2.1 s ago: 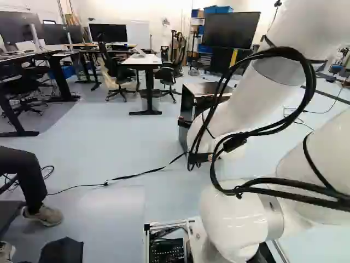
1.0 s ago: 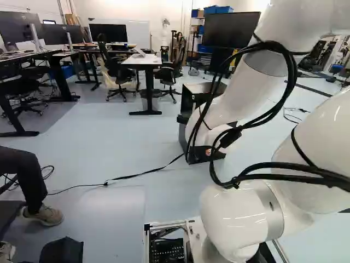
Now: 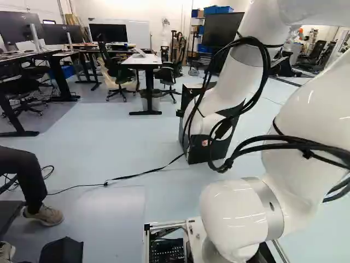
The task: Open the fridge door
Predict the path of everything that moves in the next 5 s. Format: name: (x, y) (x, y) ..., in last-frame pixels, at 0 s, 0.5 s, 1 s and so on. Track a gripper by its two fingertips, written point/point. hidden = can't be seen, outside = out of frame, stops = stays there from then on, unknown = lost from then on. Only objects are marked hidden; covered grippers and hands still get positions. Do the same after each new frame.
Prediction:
robot gripper: (205, 119)/(219, 118) (203, 116)/(217, 115) (201, 113)/(215, 112) (199, 111)/(212, 109) (196, 110)/(208, 106) (192, 108)/(205, 104) (192, 106)/(203, 101) (191, 105)/(202, 100) (192, 105)/(202, 98) (193, 105)/(203, 97) (194, 106)/(203, 97)

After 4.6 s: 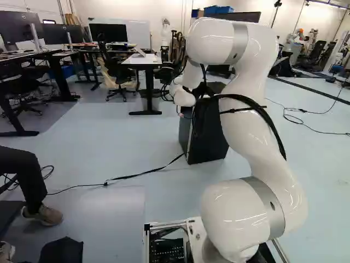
black mini fridge door: (214, 129) (214, 129) (214, 129) (214, 130) (215, 131) (217, 133) (225, 138) (246, 142) (253, 141) (259, 140) (259, 140)
black cord with strap: (114, 179) (114, 179) (114, 179) (114, 179) (114, 179) (114, 179) (118, 180) (126, 185) (125, 190) (125, 194) (125, 196)
robot gripper: (193, 105)/(203, 97) (195, 106)/(203, 97) (196, 108)/(202, 97) (199, 110)/(202, 97) (205, 115)/(204, 100) (211, 120)/(207, 102) (218, 129)/(215, 110) (223, 138)/(223, 118) (227, 136)/(225, 118) (231, 134)/(228, 116) (234, 127)/(229, 109)

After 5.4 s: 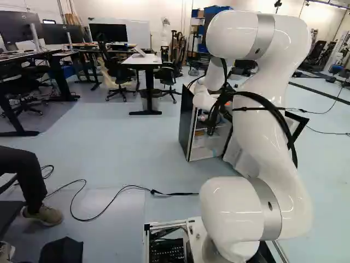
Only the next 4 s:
robot gripper: (235, 121)/(230, 104) (237, 114)/(232, 99) (241, 111)/(235, 97) (242, 111)/(238, 97) (242, 111)/(239, 98) (238, 112)/(237, 99) (232, 113)/(235, 101) (225, 117)/(232, 108) (218, 121)/(229, 116)

